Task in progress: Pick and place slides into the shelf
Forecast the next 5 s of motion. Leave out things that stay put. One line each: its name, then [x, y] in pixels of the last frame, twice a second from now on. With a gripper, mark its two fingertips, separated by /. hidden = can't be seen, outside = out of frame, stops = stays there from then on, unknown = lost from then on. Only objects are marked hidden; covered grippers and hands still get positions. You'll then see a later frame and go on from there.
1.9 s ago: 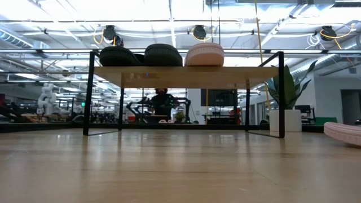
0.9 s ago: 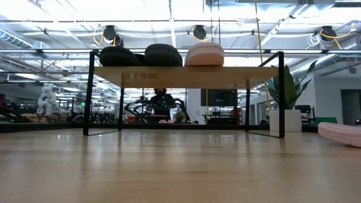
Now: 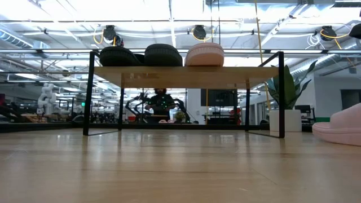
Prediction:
pink slide sandal: [342, 127] [342, 128] [342, 128] [342, 127] [336, 111] [323, 73] [309, 34] [279, 11] [246, 14] [246, 23] [249, 32]
robot's right gripper: outside outside outside outside outside outside outside outside outside [243, 10]/[243, 10] [246, 29]/[246, 29]

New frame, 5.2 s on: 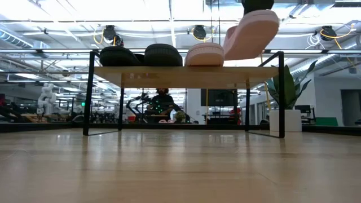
pink slide sandal: [250, 36] [246, 35] [244, 38] [246, 41] [248, 44] [249, 47] [248, 50] [249, 51] [250, 52] [251, 54] [252, 55]
robot's right gripper: [244, 28]/[244, 28] [238, 29]/[238, 29] [239, 35]/[239, 35] [241, 39]/[241, 39] [243, 38]/[243, 38] [238, 37]/[238, 37] [238, 39]/[238, 39] [240, 41]/[240, 41] [241, 43]/[241, 43] [244, 54]/[243, 54] [244, 56]/[242, 52]

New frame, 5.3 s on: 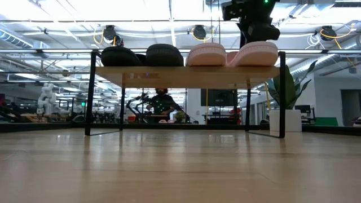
robot's left gripper: outside outside outside outside outside outside outside [50, 13]/outside [55, 32]/[20, 12] [59, 40]/[27, 22] [64, 47]/[40, 27]
robot's right gripper: [245, 56]/[242, 51] [247, 37]/[244, 33] outside outside outside [311, 3]/[303, 16] [319, 16]/[307, 31] [315, 27]/[304, 41] [312, 50]/[301, 62] [305, 56]/[295, 67] [302, 59]/[292, 69]

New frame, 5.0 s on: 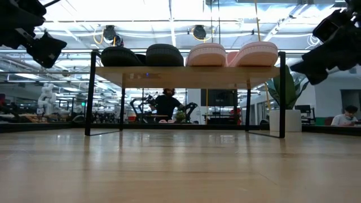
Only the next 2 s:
robot's right gripper: [302, 59]/[292, 69] [299, 49]/[289, 60] stops

